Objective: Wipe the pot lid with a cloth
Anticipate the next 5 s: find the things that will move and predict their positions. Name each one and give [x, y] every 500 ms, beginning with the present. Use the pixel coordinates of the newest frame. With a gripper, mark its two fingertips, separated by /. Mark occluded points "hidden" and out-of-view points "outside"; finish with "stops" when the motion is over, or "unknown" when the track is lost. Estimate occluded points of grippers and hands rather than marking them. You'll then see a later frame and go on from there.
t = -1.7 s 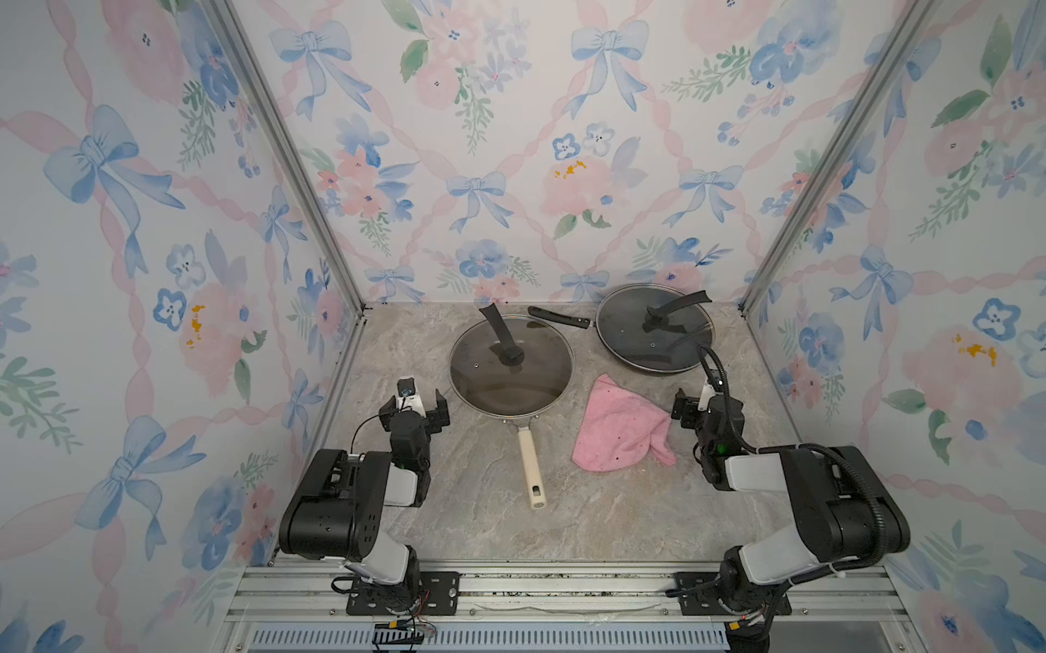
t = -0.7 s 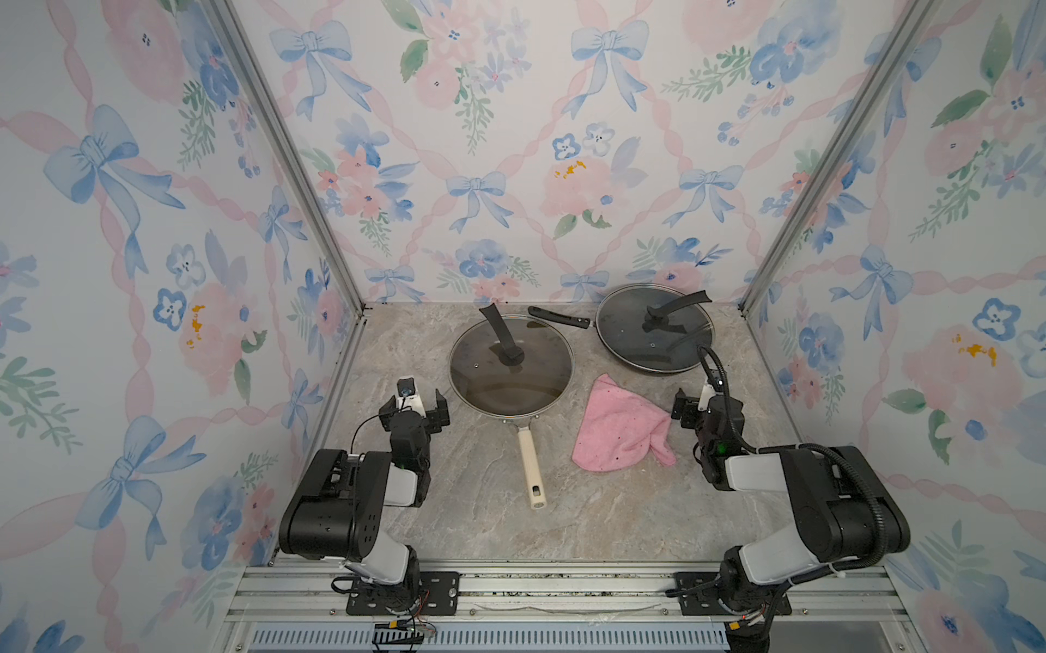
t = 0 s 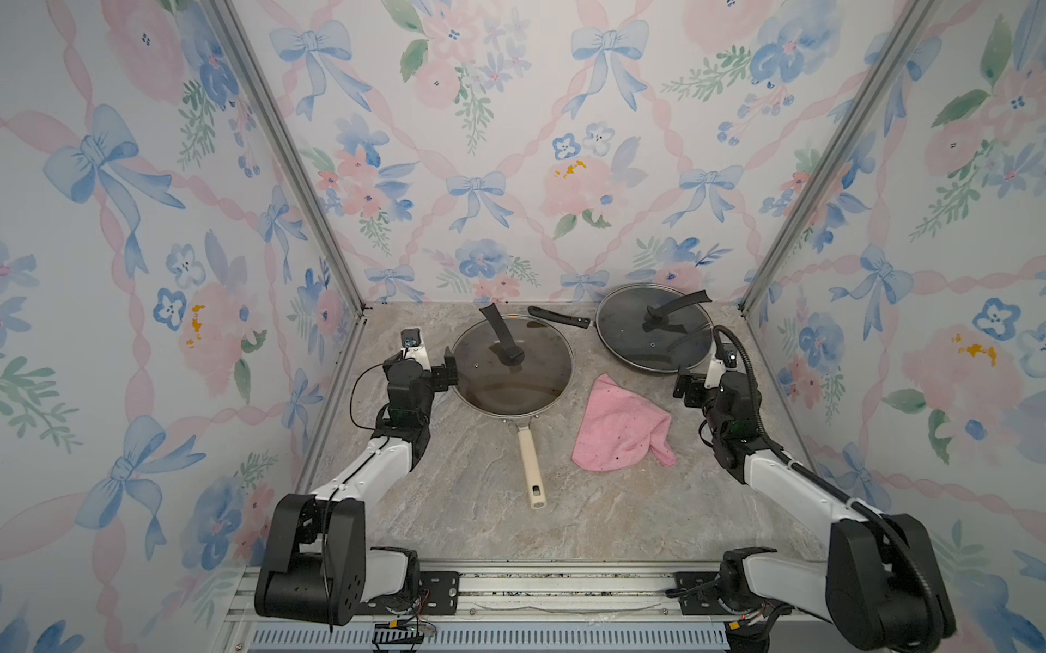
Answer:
glass pot lid: [512, 364] [512, 364] [512, 364] [512, 364] [512, 364] [512, 364] [511, 364] [510, 364] [512, 352] [589, 331] [718, 354]
robot's left gripper: [406, 354]/[449, 351] [478, 359]/[514, 344] [470, 358]/[510, 342] [414, 362]/[455, 341] [393, 376]/[434, 353] [394, 379]/[435, 356] [395, 378]/[436, 356] [386, 379]/[428, 356] [386, 376]/[429, 356] [431, 348]/[474, 341] [575, 371]/[612, 390]
robot's right gripper: [679, 369]/[722, 372] [604, 349]/[637, 358] [584, 336]/[617, 345] [504, 331]/[536, 316] [484, 337]/[510, 319] [488, 344]/[515, 328] [489, 342]/[505, 333] [494, 341]/[505, 335] [495, 337]/[507, 331] [597, 266]/[611, 269] [745, 327]/[755, 338]

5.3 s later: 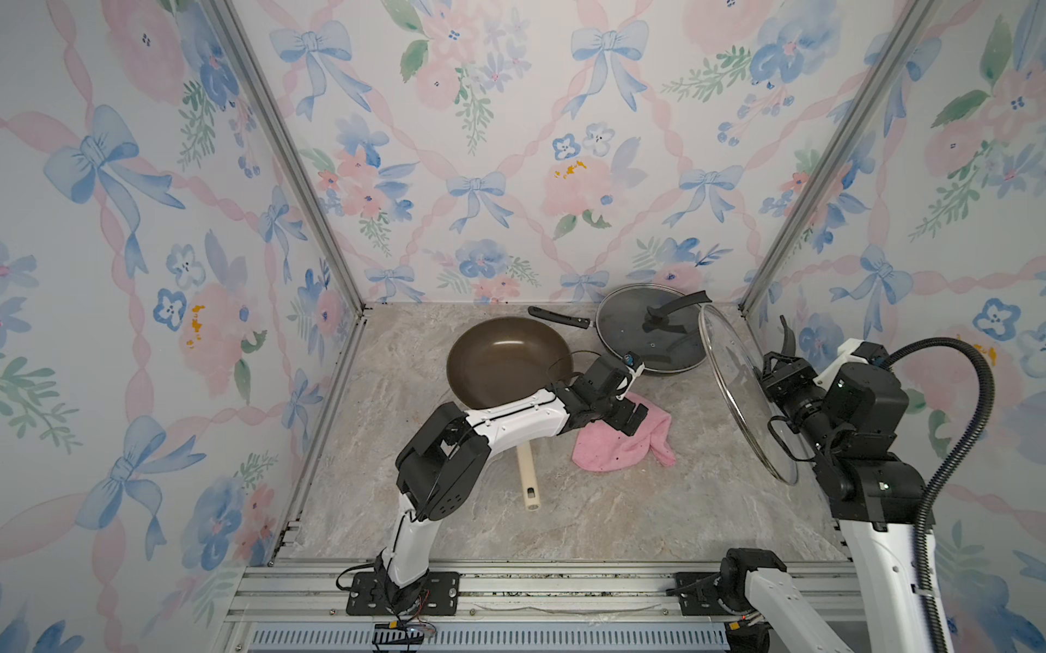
glass pot lid: [749, 393] [758, 431] [744, 411] [715, 376] [665, 366] [609, 354] [596, 331] [588, 296] [581, 289] [583, 288] [594, 289]
pink cloth: [621, 428] [621, 428] [623, 428] [636, 366] [614, 368] [626, 389] [583, 314] [593, 350] [581, 329] [602, 304] [603, 307]
robot's left gripper: [611, 393]/[645, 415] [627, 404]/[659, 426] [635, 415]/[646, 423] [641, 350]/[647, 353] [591, 353]/[596, 356] [629, 375]/[632, 379] [584, 271]/[588, 273] [567, 317]/[571, 318] [589, 255]/[593, 257] [619, 311]/[623, 313] [582, 299]/[585, 300]
robot's right gripper: [769, 354]/[778, 366] [775, 385]/[785, 397] [753, 371]/[764, 381] [724, 340]/[730, 351] [675, 337]/[676, 348] [597, 339]/[597, 350] [583, 313]/[580, 325] [581, 271]/[574, 282] [568, 270]/[561, 282] [577, 270]/[570, 281] [584, 273]/[577, 284]

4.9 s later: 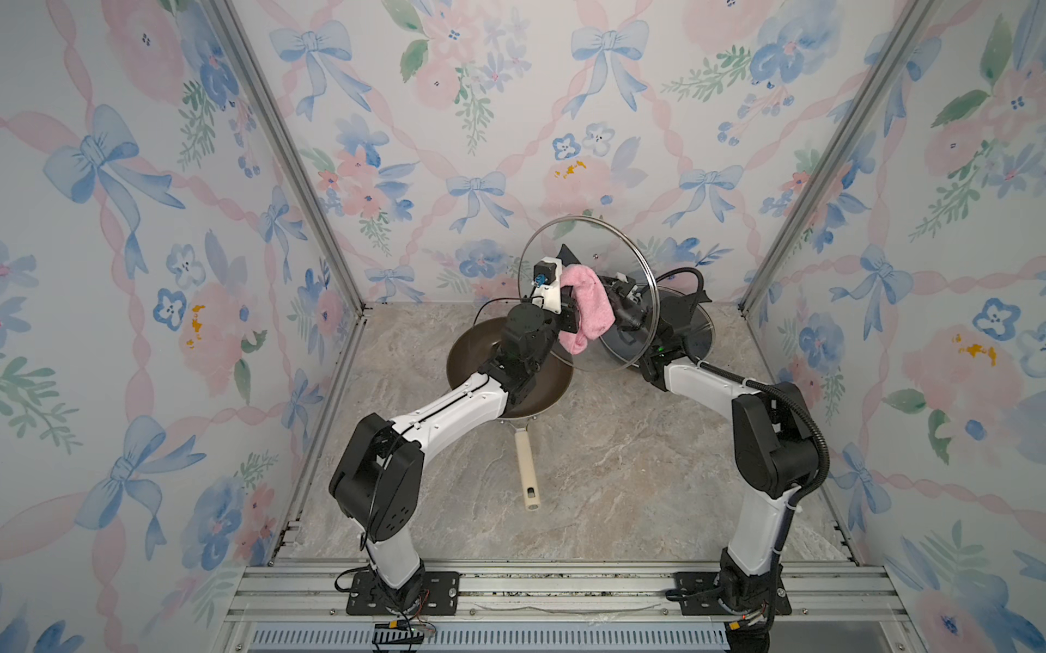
glass pot lid: [588, 292] [616, 278] [610, 281] [611, 282] [618, 280] [615, 288] [613, 289] [616, 287] [615, 283] [621, 275] [623, 273]
pink cloth: [585, 305] [675, 315] [600, 247] [581, 319] [628, 273] [643, 324] [627, 322] [628, 281] [599, 278] [630, 322] [632, 343]
robot's left gripper: [571, 279]/[575, 280] [680, 274]/[684, 277] [584, 207]/[588, 209] [581, 315]/[585, 316] [664, 248]/[668, 251] [593, 301]/[597, 302] [617, 256]/[621, 257] [684, 265]/[688, 268] [562, 226]/[566, 227] [623, 309]/[627, 311] [656, 273]/[660, 276]
robot's right gripper: [580, 272]/[573, 284] [603, 262]/[596, 273] [596, 266]/[588, 278] [604, 256]/[596, 267] [618, 244]/[609, 255] [599, 266]/[592, 278] [601, 263]/[594, 274] [605, 264]/[598, 276] [597, 269]/[590, 282] [611, 247]/[603, 257] [606, 248]/[598, 258]

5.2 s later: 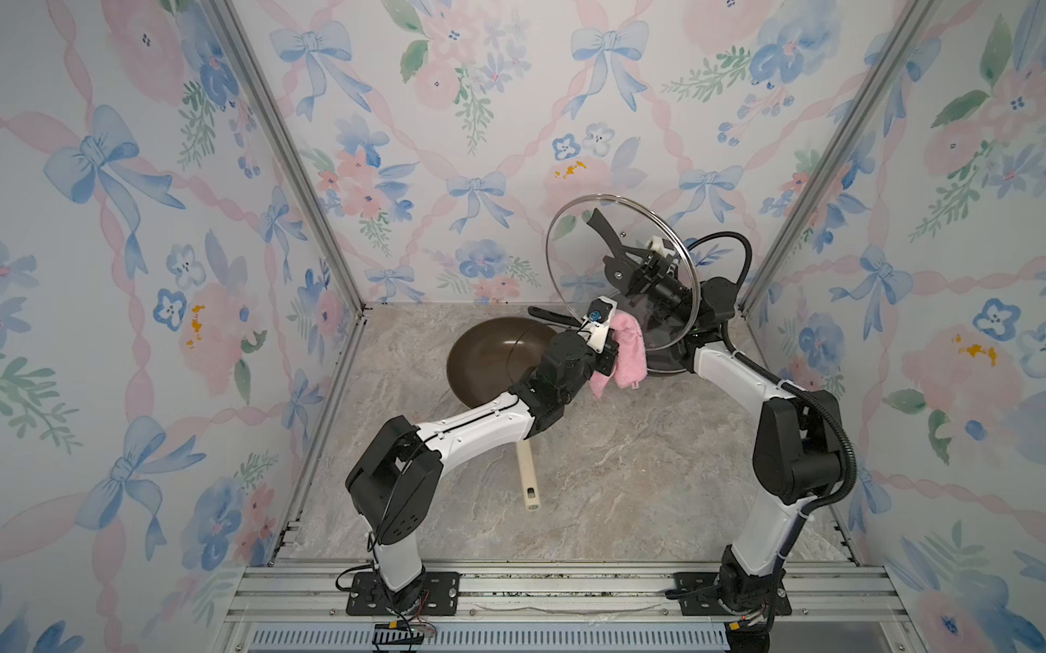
glass pot lid: [623, 273] [611, 300] [601, 323] [610, 326] [614, 353] [618, 336] [608, 355] [594, 376] [576, 379] [609, 354] [619, 320]
pink cloth: [623, 351] [519, 306] [523, 324] [563, 336] [566, 305] [570, 353] [544, 316] [566, 288] [612, 305] [547, 301] [544, 298]
robot's left gripper: [613, 319]/[616, 321] [481, 256]/[486, 256] [523, 305]/[527, 306] [581, 329]/[585, 329] [561, 279]/[565, 279] [573, 332]/[576, 333] [538, 295]/[542, 295] [542, 231]/[546, 232] [616, 297]/[619, 298] [517, 287]/[520, 287] [566, 275]/[569, 275]
robot's right gripper: [613, 246]/[605, 256] [615, 266]/[617, 274] [587, 293]/[601, 289] [595, 291]/[609, 287] [602, 324]/[616, 317] [600, 303]/[613, 299] [595, 328]/[608, 320] [555, 371]/[562, 358] [542, 358]/[548, 343] [569, 347]/[578, 333] [628, 283]/[643, 286]

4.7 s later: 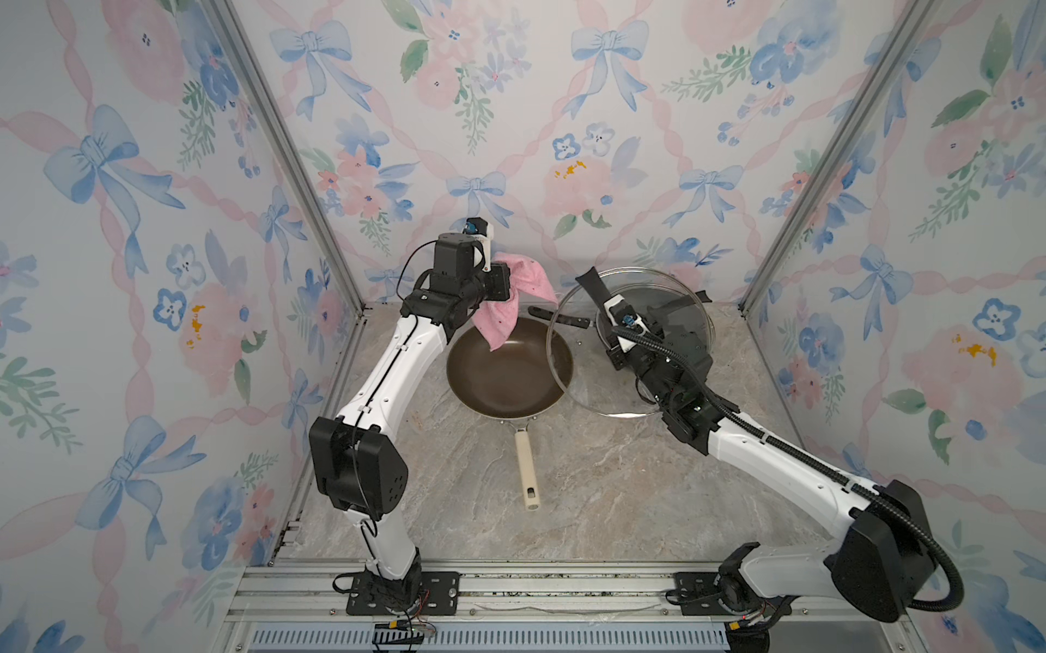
glass pot lid: [629, 341] [613, 305] [617, 287] [619, 304] [613, 325] [611, 337] [615, 332] [600, 304] [636, 289] [621, 304] [604, 317]
pink cloth: [513, 295] [565, 299] [590, 318] [575, 315] [560, 319] [555, 329] [551, 303] [574, 323] [594, 353] [570, 324] [541, 306]
robot's left gripper: [507, 272]/[510, 272] [584, 286]/[587, 286] [613, 318]/[616, 319] [594, 318]/[598, 319] [566, 274]/[570, 276] [577, 290]/[581, 291] [552, 270]/[556, 271] [583, 306]/[587, 307] [594, 357]/[597, 359] [577, 280]/[580, 281] [581, 297]/[585, 298]
robot's right gripper: [601, 315]/[615, 306] [625, 275]/[639, 281] [645, 264]/[656, 274] [630, 264]/[644, 267] [598, 296]/[611, 290] [592, 308]/[604, 301] [621, 286]/[636, 283] [619, 273]/[631, 281] [658, 270]/[668, 280] [602, 273]/[615, 272] [585, 278]/[598, 274]

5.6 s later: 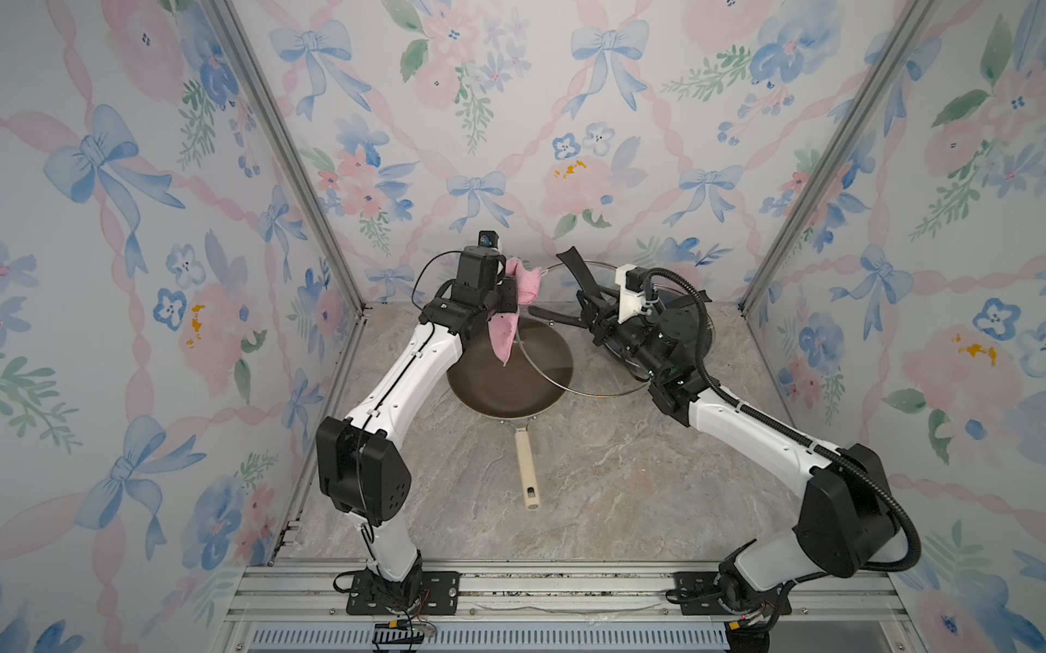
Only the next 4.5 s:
glass pot lid: [590, 328] [618, 306] [614, 287] [605, 274] [600, 263] [596, 265] [592, 266] [570, 282] [548, 302] [533, 315]
pink cloth: [512, 300] [572, 326] [627, 288] [591, 306] [579, 326] [600, 318] [621, 311] [557, 328] [482, 353] [431, 369]
robot's left gripper: [502, 284]/[505, 284] [546, 295]/[549, 295] [629, 268]/[632, 270] [558, 209]/[561, 210] [613, 319]/[616, 321] [572, 249]/[575, 249] [614, 282]/[617, 283] [509, 280]/[512, 280] [419, 297]/[424, 296] [410, 361]/[414, 361]
robot's right gripper: [581, 291]/[593, 285] [663, 270]/[662, 282] [613, 262]/[608, 273] [582, 258]/[574, 270] [597, 228]/[586, 237] [590, 236]/[580, 246] [588, 236]/[578, 246] [563, 244]/[555, 254] [544, 269]/[542, 279] [508, 303]/[514, 307]

